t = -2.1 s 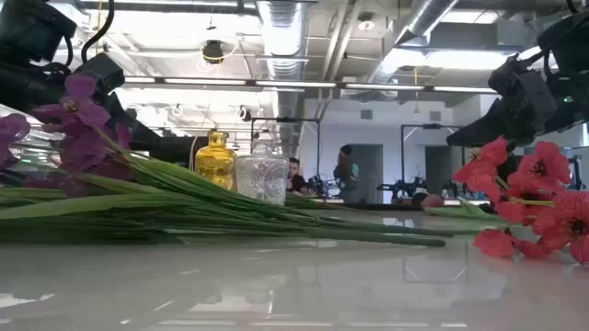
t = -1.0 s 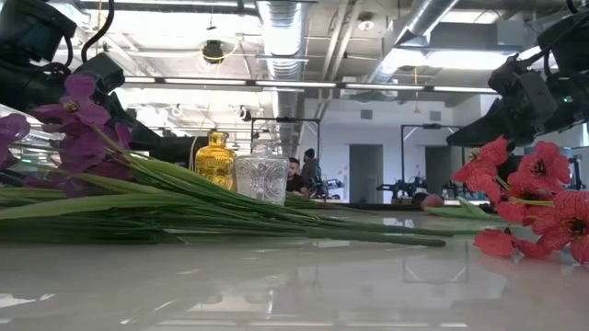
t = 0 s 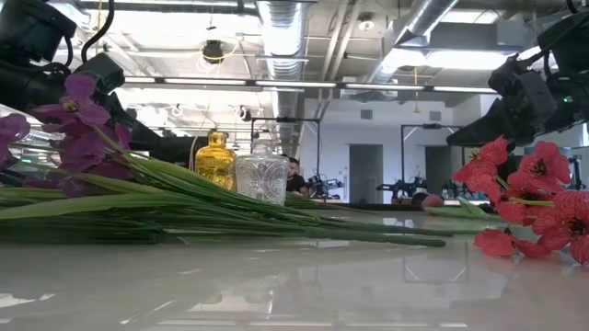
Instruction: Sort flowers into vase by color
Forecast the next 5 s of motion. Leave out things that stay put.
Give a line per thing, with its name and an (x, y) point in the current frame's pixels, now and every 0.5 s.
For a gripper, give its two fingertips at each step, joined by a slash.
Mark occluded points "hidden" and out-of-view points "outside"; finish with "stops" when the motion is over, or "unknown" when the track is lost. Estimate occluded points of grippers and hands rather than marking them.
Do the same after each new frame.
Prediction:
purple flower bunch: (143, 167) (143, 167) (143, 167) (143, 167) (143, 167) (143, 167) (143, 167) (143, 167) (143, 167) (143, 168) (235, 92)
robot's left gripper: (159, 146)/(158, 140) (159, 145)/(158, 139) (161, 140)/(165, 127) (174, 105)/(175, 90) (196, 90)/(198, 82) (199, 89)/(199, 82) (202, 76)/(198, 66) (201, 72)/(194, 60) (203, 62)/(196, 50) (203, 58)/(196, 47) (199, 65)/(195, 56)
robot's right gripper: (447, 145)/(446, 146) (447, 145)/(446, 146) (447, 145)/(446, 146) (441, 95)/(440, 96) (402, 76)/(401, 78) (350, 86)/(340, 93) (328, 118)/(314, 129) (347, 172)/(330, 176) (341, 221)/(326, 219) (324, 229)/(322, 228) (313, 95)/(312, 96)

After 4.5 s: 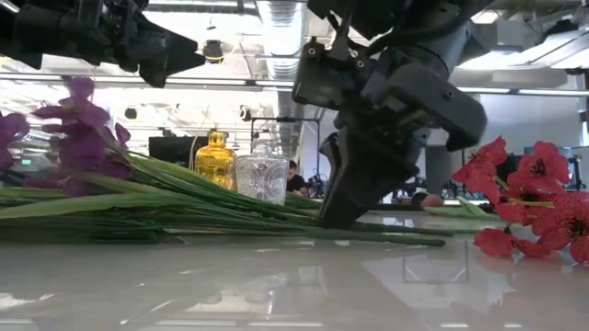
purple flower bunch: (143, 168) (235, 92) (328, 17) hidden (268, 7) (265, 7) (261, 8) (239, 10) (216, 12) (206, 17) (214, 26)
robot's left gripper: (203, 58)/(196, 47) (199, 65)/(195, 56) (188, 87)/(188, 82) (198, 53)/(198, 41) (234, 49)/(238, 38) (266, 36)/(269, 24) (268, 38)/(270, 29) (269, 35)/(269, 35) (234, 6)/(234, 5) (208, 33)/(208, 33) (229, 77)/(229, 77)
robot's right gripper: (324, 229)/(322, 228) (313, 95)/(312, 96) outside (294, 3)/(293, 4) (262, 9)/(261, 10) (265, 13)/(264, 14) (261, 11)/(261, 13) (265, 12)/(262, 20) (299, 7)/(280, 25) outside/(276, 16) outside/(273, 10)

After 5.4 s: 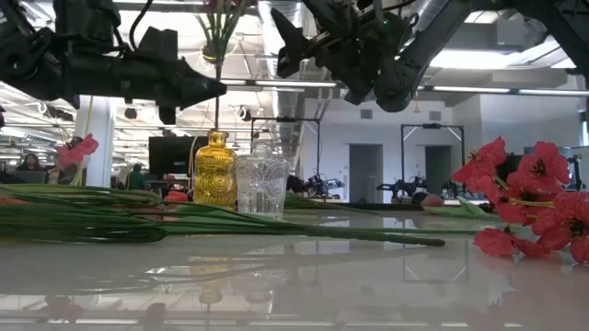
purple flower bunch: (220, 33) (217, 35) (221, 42) (222, 40) (225, 28) (234, 16) (239, 15) (244, 14) (245, 16) (247, 18) (241, 22)
robot's left gripper: (223, 89)/(223, 89) (222, 90)/(222, 90) (227, 99)/(227, 98) (228, 97)/(228, 97) (231, 76)/(231, 75) (248, 60)/(248, 60) (234, 53)/(234, 53) (239, 66)/(239, 66) (235, 70)/(237, 67) (183, 90)/(189, 88) (186, 103)/(192, 102)
robot's right gripper: outside/(274, 10) outside/(275, 7) outside/(274, 5) outside/(274, 5) outside/(273, 3) outside/(258, 11) (250, 23)/(243, 35) (229, 30)/(226, 42) (227, 43)/(227, 44) (229, 49)/(229, 51) (216, 55)/(217, 56)

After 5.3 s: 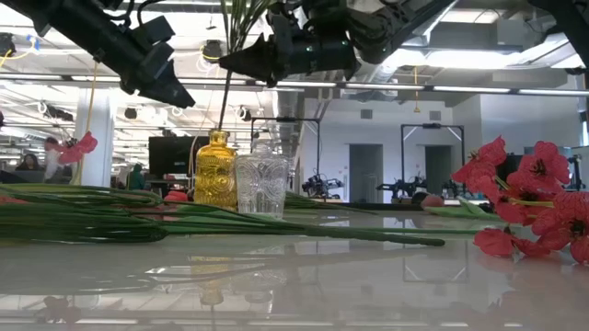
purple flower bunch: (237, 24) (230, 43) (223, 85) (219, 87) stops
purple flower bunch: (291, 200) (291, 200) (291, 200) (291, 200) (291, 200) (291, 200) (291, 200) (293, 188) (296, 125) (300, 155) (304, 201)
robot's left gripper: (187, 104)/(193, 103) (188, 104)/(194, 104) (190, 105)/(195, 104) (179, 116)/(185, 116) (154, 126)/(160, 128) (156, 129)/(161, 130) (156, 129)/(162, 130) (157, 128)/(162, 129) (152, 101)/(158, 100) (151, 92)/(157, 90) (151, 92)/(157, 90)
robot's right gripper: (222, 60)/(222, 61) (216, 78)/(216, 80) (221, 91)/(223, 101) (284, 120)/(281, 132) (316, 156)/(320, 166) (307, 182)/(314, 184) (321, 210)/(327, 209) (323, 202)/(325, 202) (333, 118)/(333, 118) (351, 13)/(351, 13) (329, 149)/(332, 152)

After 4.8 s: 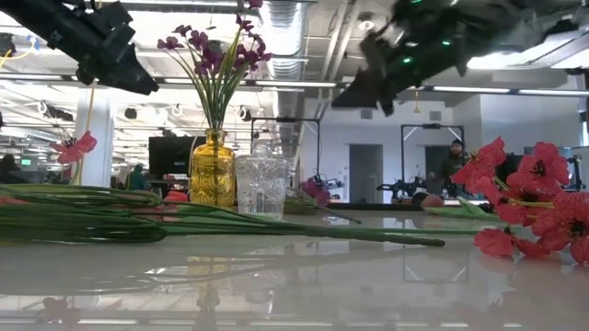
purple flower bunch: (304, 201) (304, 201) (304, 201) (303, 197) (318, 70) (268, 36) (219, 3) (221, 9) (209, 18) (210, 29) (204, 53)
robot's right gripper: (330, 110)/(330, 111) (319, 173)/(331, 183) (313, 209)/(331, 217) (321, 204)/(322, 204) (333, 89)/(334, 89) outside (215, 11)/(216, 11) (219, 30)/(220, 31) (210, 44)/(210, 45) (211, 59)/(212, 60) (207, 84)/(207, 84)

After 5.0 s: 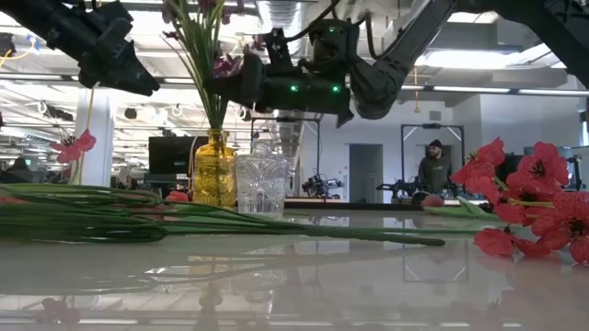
purple flower bunch: (204, 53) (200, 76) (202, 85) stops
pink tulip: (466, 209) (466, 209) (466, 209) (466, 209) (466, 209) (462, 208) (431, 174) (350, 38) (296, 5) (271, 15) (267, 20)
robot's right gripper: (207, 84)/(207, 84) (206, 93)/(210, 96) (252, 119)/(257, 124) (399, 138)/(394, 148) (472, 194)/(481, 195) (488, 227)/(500, 222) (445, 184)/(445, 184) (347, 23)/(347, 23) (293, 7)/(293, 7) (266, 23)/(266, 23) (262, 30)/(262, 30)

